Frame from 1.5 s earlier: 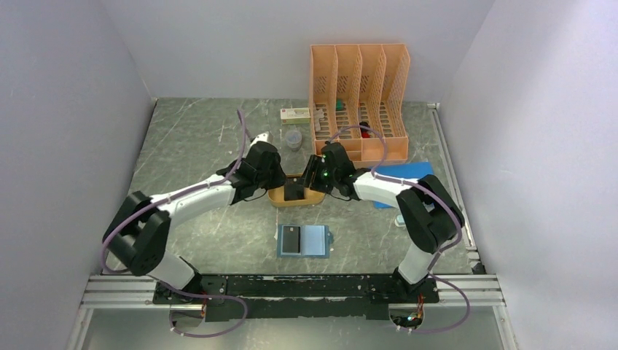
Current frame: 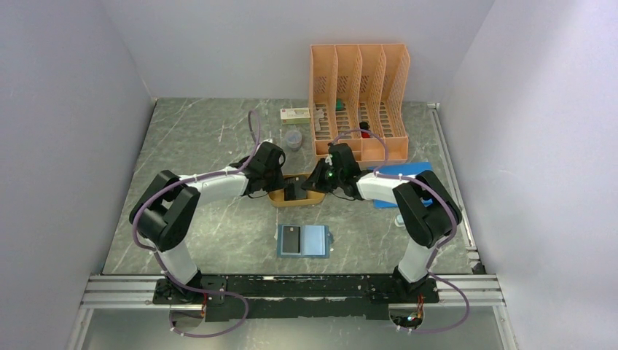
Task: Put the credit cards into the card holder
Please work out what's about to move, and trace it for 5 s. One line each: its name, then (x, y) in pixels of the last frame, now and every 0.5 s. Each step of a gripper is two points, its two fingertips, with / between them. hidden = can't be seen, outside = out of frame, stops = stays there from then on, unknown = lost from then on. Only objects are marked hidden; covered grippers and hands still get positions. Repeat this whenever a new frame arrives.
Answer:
black credit card: (299, 189) (300, 188) (300, 187) (301, 187) (301, 188) (303, 187) (307, 190) (316, 210) (326, 229) (331, 241) (331, 247)
robot's left gripper: (283, 186)/(285, 185) (283, 185)/(285, 185) (282, 185)/(284, 184) (282, 183)/(284, 183) (282, 183)/(284, 183) (282, 183)/(284, 183) (281, 182)/(283, 181) (277, 176)/(291, 174) (299, 230)/(312, 234) (302, 231)/(315, 234) (308, 231)/(321, 235)
robot's right gripper: (303, 186)/(304, 186) (304, 184)/(304, 185) (302, 187)/(303, 187) (302, 187)/(304, 188) (305, 188)/(307, 188) (308, 187)/(308, 187) (311, 184)/(311, 184) (322, 190)/(322, 190) (340, 240)/(340, 240) (336, 238)/(336, 238) (335, 242)/(335, 242)

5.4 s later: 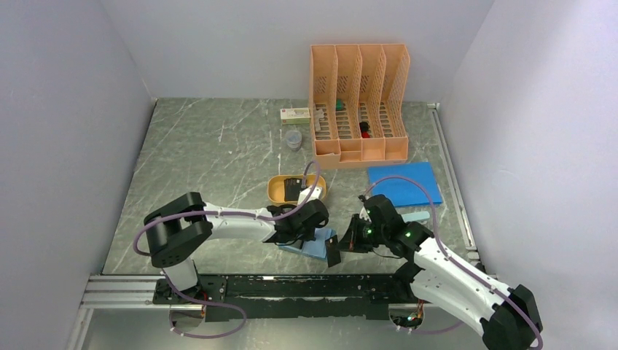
black credit card: (333, 250) (332, 251) (332, 247) (330, 247) (330, 248) (330, 248) (331, 247) (328, 247) (322, 247) (315, 247) (309, 247)
robot's left gripper: (310, 231)/(311, 231) (310, 231)/(310, 231) (310, 231)/(310, 231) (310, 231)/(310, 231) (310, 231)/(310, 231) (310, 231)/(310, 231) (310, 231)/(310, 231) (310, 231)/(310, 231) (298, 233)/(301, 233) (291, 229)/(300, 230) (291, 229)/(301, 230)
robot's right gripper: (337, 247)/(337, 247) (338, 247)/(338, 247) (336, 243)/(336, 243) (335, 244)/(335, 244) (335, 245)/(335, 245) (335, 244)/(335, 244) (337, 243)/(337, 243) (332, 243)/(332, 243) (326, 243)/(326, 243) (314, 241)/(314, 241) (311, 242)/(311, 242)

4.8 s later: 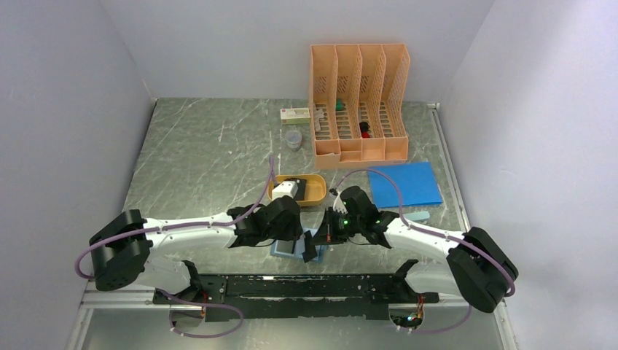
robot's left gripper: (292, 229)/(301, 230) (291, 227)/(302, 228) (294, 227)/(301, 228) (295, 233)/(297, 233) (294, 226)/(303, 227) (292, 223)/(301, 224) (299, 228)/(309, 230) (305, 232)/(315, 235) (309, 231)/(311, 231) (304, 233)/(304, 233) (302, 233)/(302, 233)
robot's right gripper: (311, 242)/(311, 242) (311, 242)/(311, 242) (311, 242)/(311, 242) (311, 242)/(311, 242) (312, 241)/(312, 241) (313, 243)/(313, 243) (313, 243)/(313, 243) (314, 244)/(314, 244) (314, 244)/(314, 244) (320, 242)/(320, 242) (323, 248)/(323, 248)

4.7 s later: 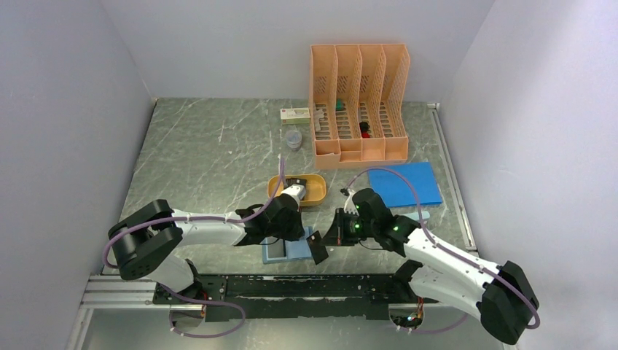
robot's left gripper: (304, 233)/(304, 233) (302, 233)/(302, 233) (301, 233)/(301, 233) (301, 232)/(301, 232) (301, 232)/(301, 232) (294, 230)/(294, 230) (288, 231)/(295, 233) (288, 233)/(288, 233) stops

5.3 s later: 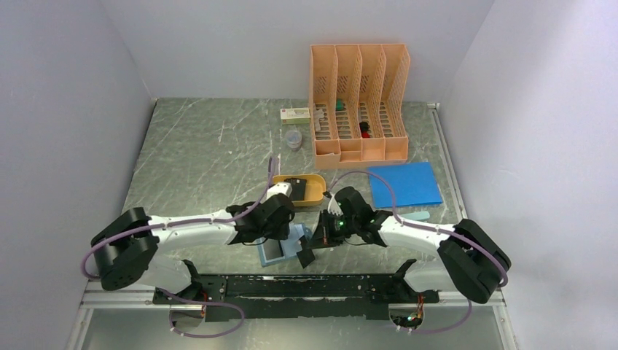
black credit card: (305, 251) (295, 249) (281, 248) (288, 245) (288, 245) (285, 243) (283, 242) (282, 242) (279, 242) stops
robot's left gripper: (282, 230)/(288, 231) (276, 219)/(284, 219) (266, 234)/(272, 234) (262, 238)/(267, 238) (262, 238)/(267, 237) (260, 238)/(265, 238) (255, 240)/(258, 240) (255, 245)/(256, 245) stops
robot's right gripper: (307, 246)/(307, 246) (294, 243)/(294, 243) (285, 243)/(285, 243) (292, 239)/(292, 239) (292, 239)/(292, 239) (288, 238)/(288, 238) (286, 237)/(286, 237) (286, 237)/(286, 237) (284, 238)/(284, 238) stops

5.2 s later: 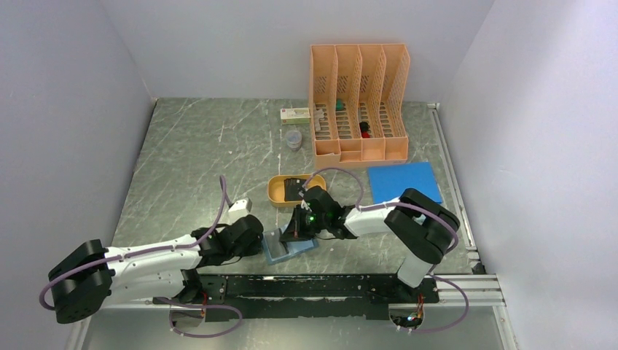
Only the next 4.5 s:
robot's left gripper: (260, 244)/(261, 244) (259, 244)/(261, 244) (259, 244)/(261, 244) (261, 243)/(262, 242) (253, 231)/(257, 231) (271, 179)/(277, 178) (286, 183)/(291, 182) stops
robot's right gripper: (281, 239)/(282, 239) (285, 237)/(292, 238) (284, 237)/(288, 238) (283, 239)/(286, 240) (292, 201)/(304, 201) (298, 182)/(310, 185) (297, 184)/(305, 186) (299, 187)/(306, 190) stops

